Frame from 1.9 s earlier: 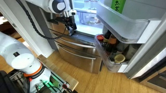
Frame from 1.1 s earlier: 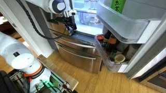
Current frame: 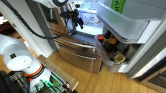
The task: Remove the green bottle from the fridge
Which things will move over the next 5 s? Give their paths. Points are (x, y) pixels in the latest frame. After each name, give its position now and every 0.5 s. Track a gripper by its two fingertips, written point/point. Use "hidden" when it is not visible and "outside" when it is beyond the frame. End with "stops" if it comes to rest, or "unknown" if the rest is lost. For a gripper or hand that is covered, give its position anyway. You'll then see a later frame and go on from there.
gripper: (83, 29)/(78, 26) (83, 29)/(78, 26) (85, 26)/(80, 24) (93, 12)/(89, 11) (95, 3)/(91, 3) outside outside outside outside outside outside

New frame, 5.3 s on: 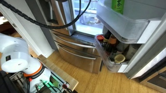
green tea bottle: (118, 3) (118, 1) (117, 0) (114, 0) hidden hidden (92, 1) (94, 3) (95, 4) (95, 5) (94, 9)
gripper: outside outside outside outside outside outside outside outside outside outside (98, 4)/(92, 5)

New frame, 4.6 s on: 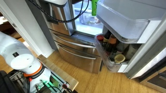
green tea bottle: (95, 5) (94, 10) (93, 14) (93, 17) (93, 20) (93, 21) (93, 21) stops
gripper: outside/(93, 0) (97, 6)/(92, 6) (96, 11)/(92, 11) (96, 14)/(92, 14) (96, 18)/(91, 18) (96, 18)/(91, 18) (96, 19)/(92, 19) (97, 19)/(91, 19) (97, 18)/(91, 18) (97, 14)/(91, 14) (95, 8)/(89, 9)

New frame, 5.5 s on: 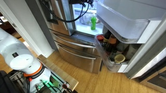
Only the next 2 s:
gripper: (93, 6)/(86, 7) (89, 6)/(82, 6) (85, 5)/(77, 5) (84, 9)/(76, 7) (83, 9)/(76, 8)

